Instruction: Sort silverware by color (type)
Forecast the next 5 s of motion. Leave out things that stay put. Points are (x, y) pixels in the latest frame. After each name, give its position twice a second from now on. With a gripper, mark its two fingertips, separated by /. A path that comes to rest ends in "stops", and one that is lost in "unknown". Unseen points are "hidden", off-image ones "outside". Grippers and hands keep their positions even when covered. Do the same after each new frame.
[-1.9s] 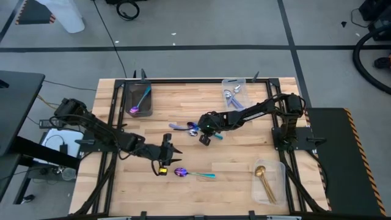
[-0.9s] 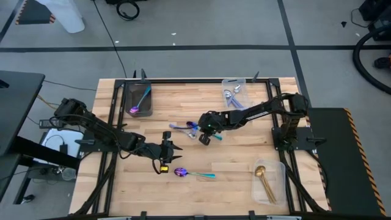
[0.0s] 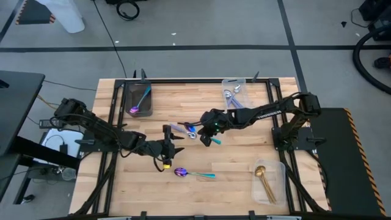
iridescent spoon: (203, 134) (202, 137) (202, 139) (202, 139) (199, 136) (191, 129) (173, 115) (162, 104) (156, 98) (147, 95) (143, 95)
robot's left gripper: (184, 139)/(184, 148) (193, 138)/(192, 148) (193, 131)/(192, 138) (193, 132)/(193, 136) (192, 135)/(191, 136) (184, 132)/(184, 133) (167, 117)/(168, 118) (154, 109)/(155, 110) (155, 102)/(155, 103) (148, 97)/(149, 97) (139, 102)/(139, 103)
robot's right gripper: (198, 133)/(199, 133) (197, 136)/(197, 135) (196, 138)/(196, 138) (195, 138)/(195, 137) (193, 136)/(194, 134) (196, 121)/(198, 117) (199, 109)/(202, 104) (196, 105)/(198, 100) (194, 105)/(197, 101) (197, 110)/(199, 105) (197, 114)/(199, 109)

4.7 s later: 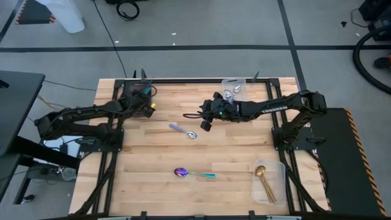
iridescent spoon: (144, 95) (143, 96) (142, 97) (141, 98) (140, 98) (140, 98) (140, 98) (140, 98) (139, 100) (139, 102) (138, 103)
robot's left gripper: (142, 100)/(143, 100) (136, 103)/(137, 104) (135, 105)/(136, 106) (136, 105)/(137, 106) (137, 105)/(138, 106) (136, 106)/(137, 107) (136, 106)/(137, 107) (137, 107)/(138, 107) (135, 105)/(139, 108) (136, 103)/(141, 106) (146, 102)/(151, 106)

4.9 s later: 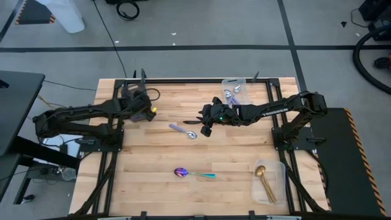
iridescent spoon: (138, 103) (138, 104) (138, 104) (138, 105) (138, 105) (138, 105) (138, 106) (141, 111) (145, 108) (147, 104) (147, 103)
dark plastic container: (134, 103) (135, 102) (135, 102) (135, 102) (135, 102) (135, 103) (135, 104) (137, 108) (143, 106) (145, 102) (145, 101)
iridescent spoon: (137, 105) (137, 105) (137, 105) (137, 105) (137, 105) (137, 105) (138, 106) (140, 111) (145, 108) (147, 104) (147, 103)
robot's left gripper: (143, 101)/(148, 104) (157, 111)/(160, 117) (161, 113)/(164, 118) (150, 108)/(154, 112) (144, 110)/(148, 114) (144, 110)/(147, 114) (147, 113)/(147, 113) (150, 118)/(150, 119) (152, 119)/(152, 120) (151, 114)/(151, 115) (151, 111)/(151, 115)

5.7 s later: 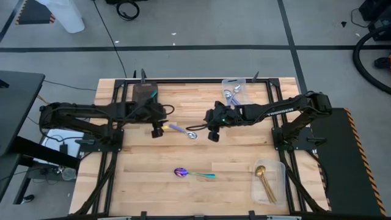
silver spoon with lavender handle: (183, 131) (183, 131) (183, 131) (183, 131) (184, 129) (184, 131) (183, 133) (183, 133) (183, 132) (184, 130) (189, 125)
robot's left gripper: (167, 114)/(168, 120) (171, 117)/(173, 122) (176, 124)/(177, 130) (177, 126)/(177, 131) (175, 130)/(175, 132) (177, 129)/(177, 130) (180, 126)/(180, 127) (187, 131)/(186, 137) (188, 134)/(187, 137) (188, 132)/(188, 132) (198, 120)/(198, 120)
robot's right gripper: (202, 125)/(203, 120) (204, 127)/(205, 122) (203, 129)/(205, 124) (203, 132)/(205, 127) (204, 134)/(205, 129) (203, 131)/(205, 126) (203, 131)/(205, 126) (203, 131)/(204, 126) (203, 132)/(204, 126) (207, 132)/(208, 127) (210, 130)/(212, 125)

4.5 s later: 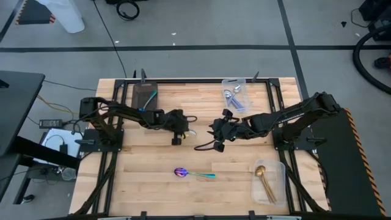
silver spoon with lavender handle: (184, 130) (189, 125) (195, 120) (196, 122) (195, 121) (195, 122) (197, 121) (205, 117) (214, 111) (222, 103) (230, 95)
robot's left gripper: (188, 132)/(188, 132) (198, 120)/(198, 120) (204, 119)/(204, 119) (204, 122)/(204, 122) (203, 120)/(203, 120) (204, 119)/(204, 124) (203, 119)/(202, 129) (199, 121)/(199, 130) (194, 126)/(195, 134) (191, 129)/(192, 137) (191, 131)/(191, 139)
robot's right gripper: (207, 132)/(208, 127) (210, 130)/(212, 125) (206, 126)/(209, 120) (199, 124)/(203, 116) (198, 125)/(200, 119) (199, 123)/(199, 121) (200, 124)/(201, 122) (205, 123)/(205, 121) (209, 112)/(210, 110) (214, 104)/(215, 103) (223, 97)/(225, 96)

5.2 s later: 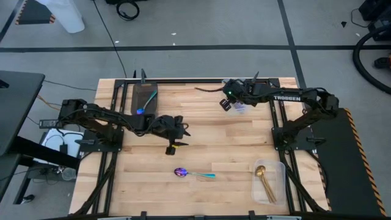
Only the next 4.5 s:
robot's left gripper: (190, 135)/(189, 144) (190, 141)/(187, 150) (190, 141)/(187, 150) (189, 142)/(186, 150) (182, 145)/(179, 153) (185, 149)/(184, 157) (185, 154)/(185, 163) (186, 158)/(186, 166) (190, 164)/(190, 173) (191, 169)/(191, 177)
robot's right gripper: (228, 94)/(230, 93) (233, 90)/(235, 89) (238, 99)/(239, 98) (239, 101)/(241, 100) (237, 102)/(240, 101) (231, 97)/(234, 95) (218, 107)/(220, 104) (215, 109)/(217, 105) stops

